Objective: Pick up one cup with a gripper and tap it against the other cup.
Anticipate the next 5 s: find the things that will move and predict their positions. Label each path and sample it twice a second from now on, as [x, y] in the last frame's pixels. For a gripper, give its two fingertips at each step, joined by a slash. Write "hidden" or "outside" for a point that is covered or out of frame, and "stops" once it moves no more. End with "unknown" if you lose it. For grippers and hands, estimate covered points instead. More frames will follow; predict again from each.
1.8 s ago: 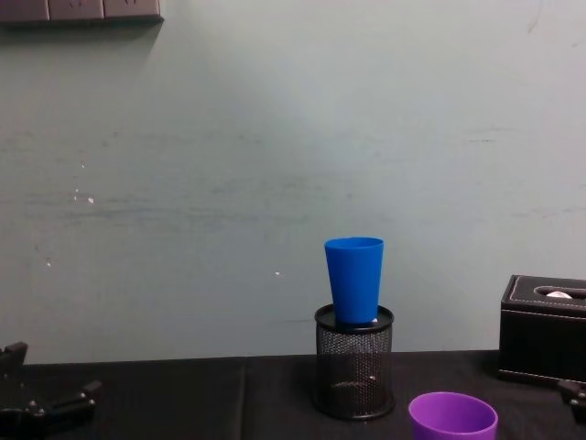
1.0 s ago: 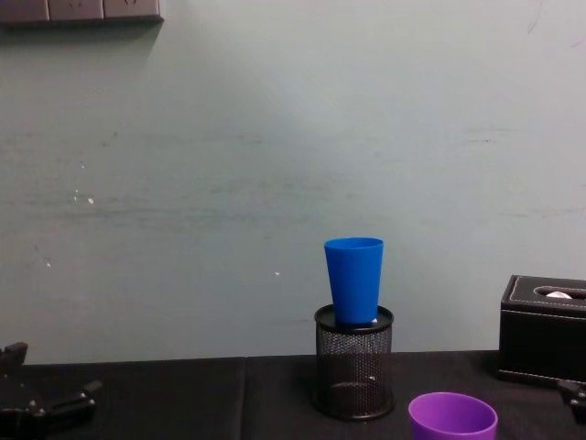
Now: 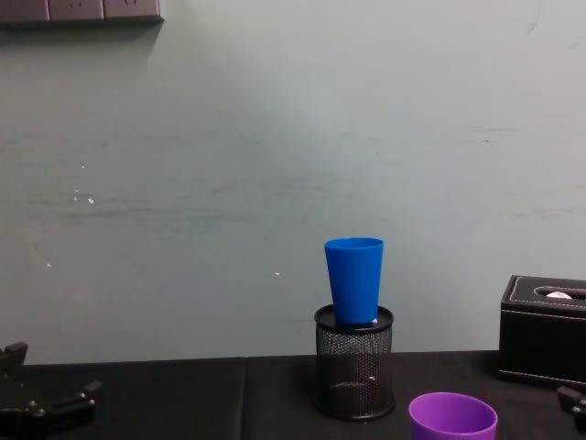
robot's right gripper: [565, 400]/outside [547, 419]/outside [515, 438]/[575, 401] outside/[551, 414] outside/[513, 421] outside/[489, 410] outside/[469, 407] outside/[458, 402] outside/[457, 403] [411, 438]/[451, 406] [412, 438]/[451, 407]

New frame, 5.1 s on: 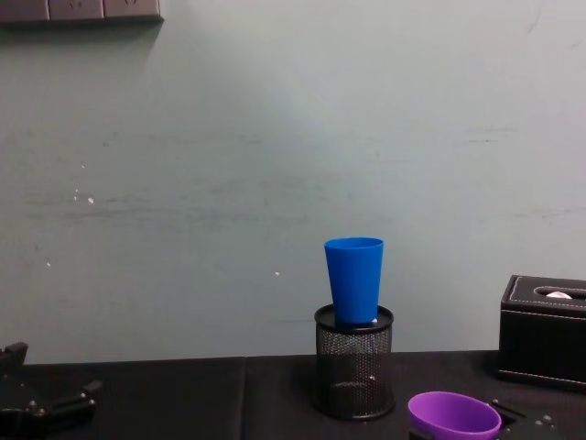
purple plastic cup: [452, 437] [452, 434] [452, 411] [454, 359] [455, 313] [455, 312] [451, 315] [436, 298] [418, 279] [402, 269] [393, 265]
robot's right gripper: [412, 438]/[451, 407] [412, 436]/[451, 404] [412, 401]/[452, 370] [413, 339]/[455, 312] [416, 291]/[460, 269] [416, 291]/[460, 269] [411, 292]/[455, 272] [399, 276]/[444, 257] [382, 256]/[426, 238] [367, 247]/[409, 231] [359, 245]/[400, 228]

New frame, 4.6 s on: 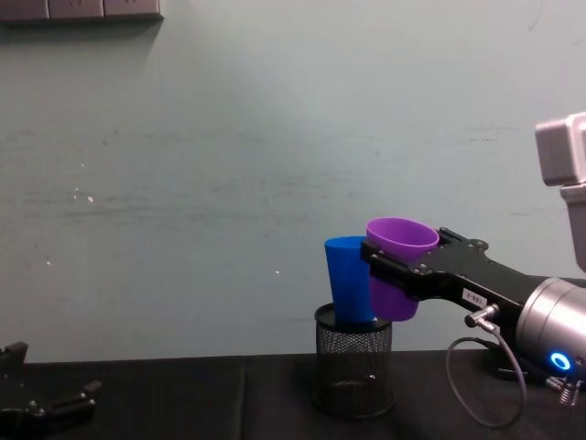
purple plastic cup: [399, 268] [392, 264] [385, 260] [381, 256] [391, 262] [404, 267] [414, 280] [436, 295] [459, 310] [458, 308] [453, 321]
robot's right gripper: [365, 248]/[407, 231] [357, 243]/[397, 227] [352, 242]/[391, 225] [349, 237]/[388, 220] [358, 243]/[398, 226] [367, 241]/[407, 223] [378, 261]/[418, 241] [402, 274]/[443, 255] [421, 285]/[462, 267] stops

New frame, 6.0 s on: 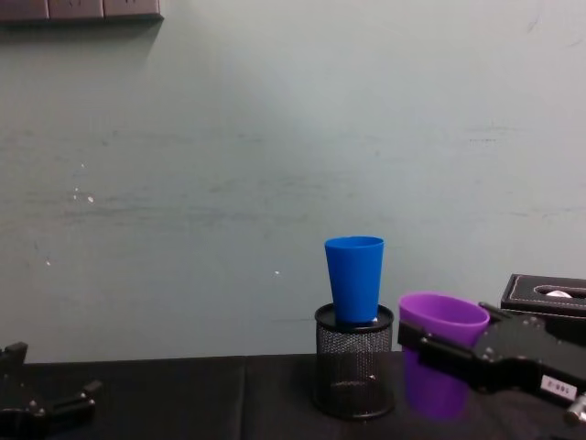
purple plastic cup: [440, 354] [434, 383] [436, 406] [442, 422] [443, 432] stops
robot's right gripper: [402, 331]/[439, 309] [389, 371]/[420, 342] [400, 391]/[430, 362] [406, 408]/[437, 379] [408, 424]/[438, 395] [405, 429]/[435, 400] [405, 429]/[435, 400] [402, 433]/[439, 397] stops

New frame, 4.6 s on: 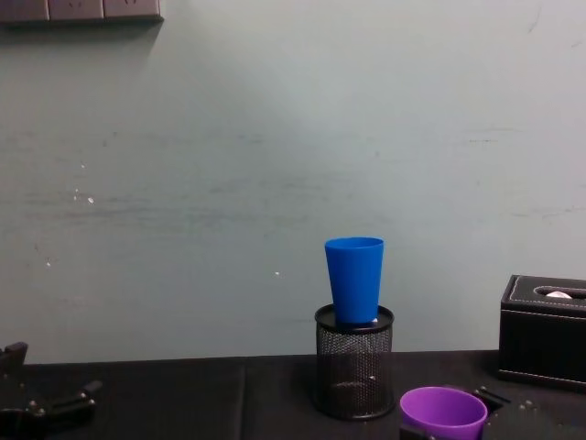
robot's right gripper: [401, 436]/[442, 396] [401, 436]/[442, 396] [399, 431]/[441, 390] [395, 399]/[437, 359] [393, 371]/[436, 332] [422, 351]/[472, 322] [465, 344]/[524, 323] [477, 346]/[537, 328] [482, 369]/[543, 350] [483, 385]/[544, 366] [484, 386]/[545, 367]

